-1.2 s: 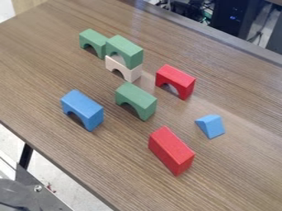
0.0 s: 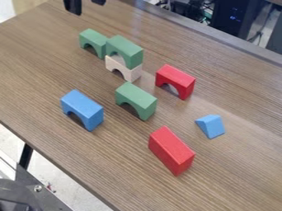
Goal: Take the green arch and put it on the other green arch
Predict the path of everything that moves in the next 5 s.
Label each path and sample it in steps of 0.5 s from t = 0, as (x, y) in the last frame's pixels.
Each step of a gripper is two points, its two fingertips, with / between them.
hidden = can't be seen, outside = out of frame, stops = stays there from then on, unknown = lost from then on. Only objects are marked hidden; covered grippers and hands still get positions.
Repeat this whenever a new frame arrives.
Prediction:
green arch block: (95, 43) (95, 43) (95, 43) (95, 43) (96, 36) (98, 27) (104, 23) (112, 21) (120, 19) (123, 22) (123, 27)
black robot gripper: (77, 14)/(100, 4) (80, 24)/(102, 13) (84, 33)/(104, 21) (87, 43)/(106, 30) (89, 37)/(105, 27) (90, 29)/(102, 21) (97, 25)/(109, 18) (106, 23)/(118, 15) (115, 21)/(127, 13) (118, 24)/(130, 16) (118, 28)/(130, 20)

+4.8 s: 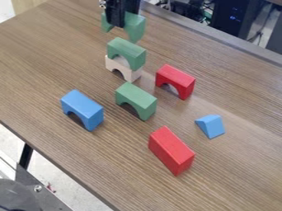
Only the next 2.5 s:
green arch block: (124, 25) (122, 30) (121, 34) (122, 34) (122, 35) (122, 37)
black robot gripper: (119, 26)/(131, 19) (117, 31)/(129, 23) (117, 35)/(129, 27) (118, 36)/(130, 28) (117, 36)/(130, 28) (117, 38)/(129, 30)

